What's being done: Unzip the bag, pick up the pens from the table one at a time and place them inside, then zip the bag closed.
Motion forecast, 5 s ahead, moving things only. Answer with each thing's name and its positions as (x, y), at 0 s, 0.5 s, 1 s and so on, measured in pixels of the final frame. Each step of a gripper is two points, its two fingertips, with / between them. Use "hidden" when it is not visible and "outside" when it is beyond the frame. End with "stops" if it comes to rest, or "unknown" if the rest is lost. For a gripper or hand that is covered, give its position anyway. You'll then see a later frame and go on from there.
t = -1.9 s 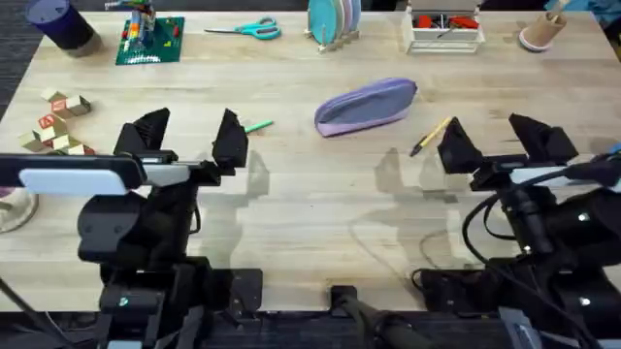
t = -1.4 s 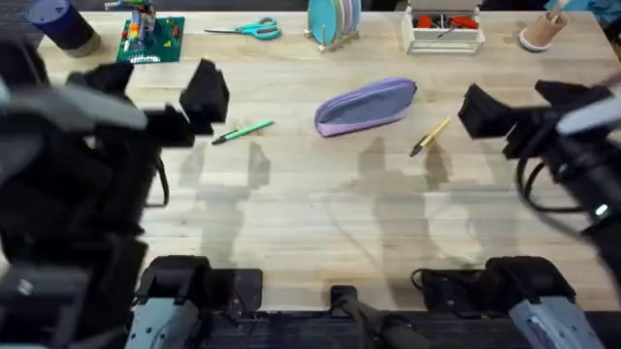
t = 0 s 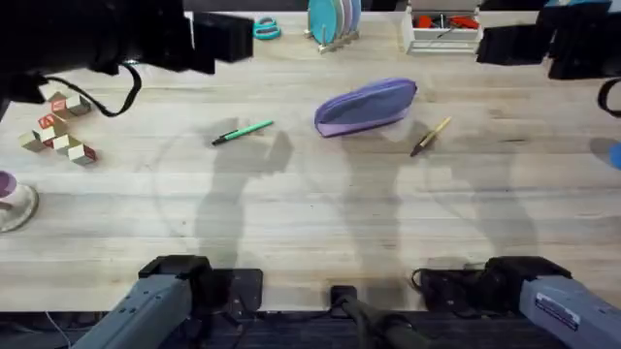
robot's left gripper: (176, 16)/(238, 29) (225, 13)/(275, 50) (275, 24)/(304, 69) (281, 28)/(306, 72) (280, 28)/(305, 72) (279, 48)/(303, 83) (302, 81)/(318, 111) (305, 81)/(320, 110) (330, 83)/(341, 117) (328, 90)/(339, 122) (333, 106)/(333, 106)

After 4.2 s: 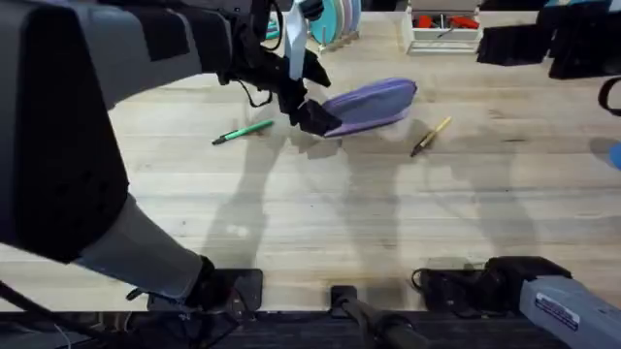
robot's left gripper: (329, 84)/(340, 118) (328, 94)/(337, 119) (333, 106)/(333, 106) stops
robot's right gripper: (485, 42)/(550, 38) (485, 43)/(550, 38) (485, 43)/(550, 38) (467, 45)/(526, 31) (442, 55)/(489, 25) (453, 54)/(501, 10) (495, 67)/(534, 20) (476, 86)/(500, 41) (470, 90)/(491, 48) (468, 96)/(487, 56) (466, 97)/(485, 58)

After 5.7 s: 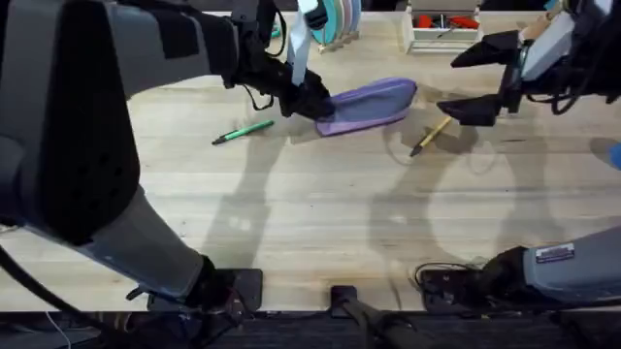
purple zippered pencil bag: (369, 107) (369, 107) (369, 107) (369, 107) (369, 106) (372, 103) (376, 100) (376, 98) stops
robot's right gripper: (437, 101)/(449, 64) (413, 104)/(421, 69) (404, 103)/(410, 70) (404, 100)/(406, 84) (405, 93)/(405, 92) (414, 84)/(414, 84) (419, 74)/(419, 74) (421, 70)/(421, 70) (415, 89)/(415, 89) (419, 78)/(419, 78) (412, 70)/(412, 70)

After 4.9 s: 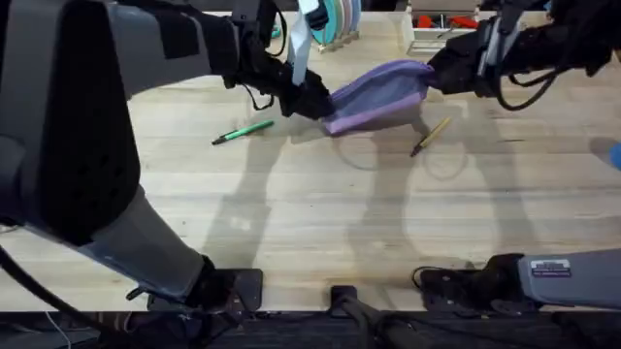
purple zippered pencil bag: (376, 96) (360, 90) (343, 84) (344, 81) (354, 86) (364, 96) stops
robot's left gripper: (333, 105)/(333, 105) (325, 105)/(325, 105) (320, 107)/(320, 107) (320, 107)/(320, 107) (328, 104)/(328, 105) stops
robot's right gripper: (418, 72)/(418, 72) (377, 52)/(377, 52) (342, 53)/(342, 53) (340, 61)/(341, 48) (385, 77)/(394, 43) (391, 69)/(407, 17) (401, 62)/(420, 9) (403, 73)/(423, 27) (403, 57)/(437, 47) (408, 55)/(443, 57) (406, 66)/(441, 57)

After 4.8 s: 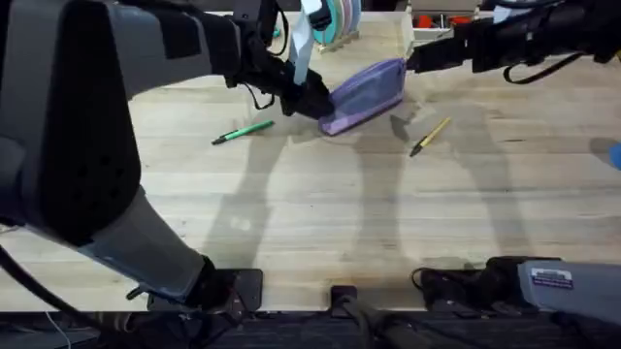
robot's right gripper: (407, 63)/(442, 56) (406, 66)/(441, 55) (396, 66)/(429, 57) (380, 72)/(410, 62) (386, 70)/(405, 64) (391, 66)/(400, 63) (396, 63)/(396, 63) (400, 53)/(400, 53) (395, 55)/(395, 55) (340, 72)/(340, 72) (315, 87)/(315, 87)

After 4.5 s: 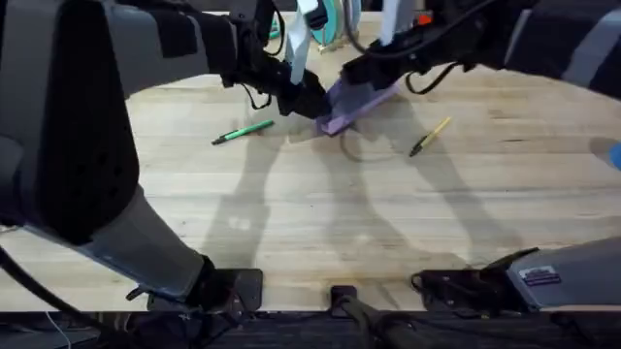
robot's left gripper: (330, 104)/(330, 104) (329, 104)/(329, 104) (330, 103)/(330, 103) (330, 103)/(330, 103) (325, 85)/(337, 118) (311, 66)/(325, 102) (283, 56)/(304, 87) stops
robot's right gripper: (340, 72)/(340, 72) (315, 87)/(315, 87) (317, 77)/(339, 65) (345, 59)/(380, 38) (346, 57)/(380, 35) (367, 39)/(405, 4) (372, 20)/outside (377, 17)/outside outside (370, 24)/(370, 24) (360, 63)/(360, 63)

